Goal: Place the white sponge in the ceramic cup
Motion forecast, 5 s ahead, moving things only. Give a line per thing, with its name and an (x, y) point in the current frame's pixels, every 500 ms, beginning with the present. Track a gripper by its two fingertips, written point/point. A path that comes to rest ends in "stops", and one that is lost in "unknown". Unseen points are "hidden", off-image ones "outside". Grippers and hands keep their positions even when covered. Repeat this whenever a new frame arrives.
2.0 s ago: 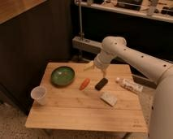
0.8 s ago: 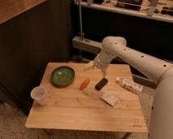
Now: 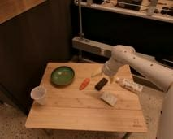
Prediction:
robot's right gripper: (108, 82)/(92, 77) (106, 85)/(91, 81) (107, 88)/(92, 83) (107, 89)/(92, 85) (108, 90)/(93, 85) (108, 90)/(93, 86) (109, 91)/(94, 87) (109, 91)/(94, 87) (109, 91)/(94, 88) (109, 92)/(94, 89) (110, 91)/(96, 93)

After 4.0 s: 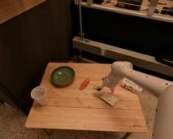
robot's right gripper: (109, 91)/(94, 88) (109, 92)/(94, 89) (110, 91)/(96, 93) (115, 90)/(102, 96) (112, 91)/(101, 99) (110, 93)/(99, 102) (108, 95)/(102, 99) (108, 95)/(102, 100) (108, 95)/(101, 100) (107, 93)/(101, 98) (109, 92)/(99, 100)

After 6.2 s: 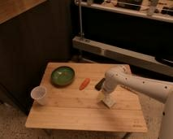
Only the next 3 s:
robot's right gripper: (107, 91)/(98, 100) (109, 92)/(99, 100) (107, 94)/(102, 98) (104, 96)/(104, 96) (106, 95)/(105, 96) (106, 95)/(105, 95) (102, 89)/(102, 90)

